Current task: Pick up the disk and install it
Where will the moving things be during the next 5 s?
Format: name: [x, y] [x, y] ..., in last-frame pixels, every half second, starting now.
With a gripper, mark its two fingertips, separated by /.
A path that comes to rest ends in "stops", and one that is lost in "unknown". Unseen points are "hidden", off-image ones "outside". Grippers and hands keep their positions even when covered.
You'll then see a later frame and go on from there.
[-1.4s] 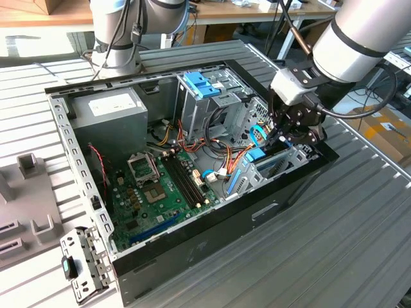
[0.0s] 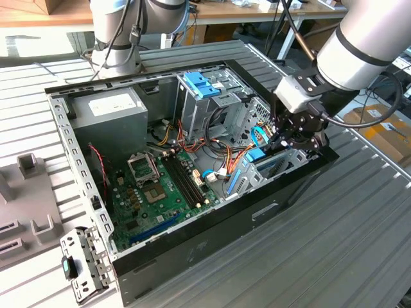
gripper: [275, 143]/[277, 146] [277, 141]/[279, 143] [277, 139]/[279, 142] [277, 138]/[279, 140] [277, 138]/[279, 141] [276, 139]/[278, 142] [276, 141]/[277, 143] [276, 141]/[277, 144] [274, 140]/[279, 145] [275, 137]/[279, 142] [276, 132]/[281, 138]

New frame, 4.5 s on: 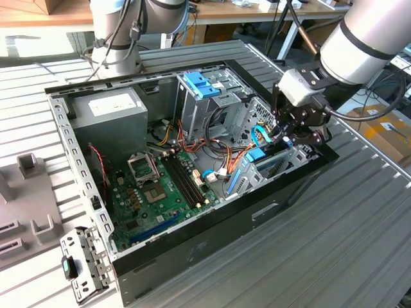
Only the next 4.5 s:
gripper: [275, 137]/[279, 142] [276, 132]/[281, 138] [278, 134]/[278, 134] [281, 138]/[281, 139] [279, 138]/[279, 138] [276, 136]/[277, 137] [275, 139]/[275, 139] [274, 140]/[274, 140] [275, 138]/[275, 138] [279, 135]/[279, 135]

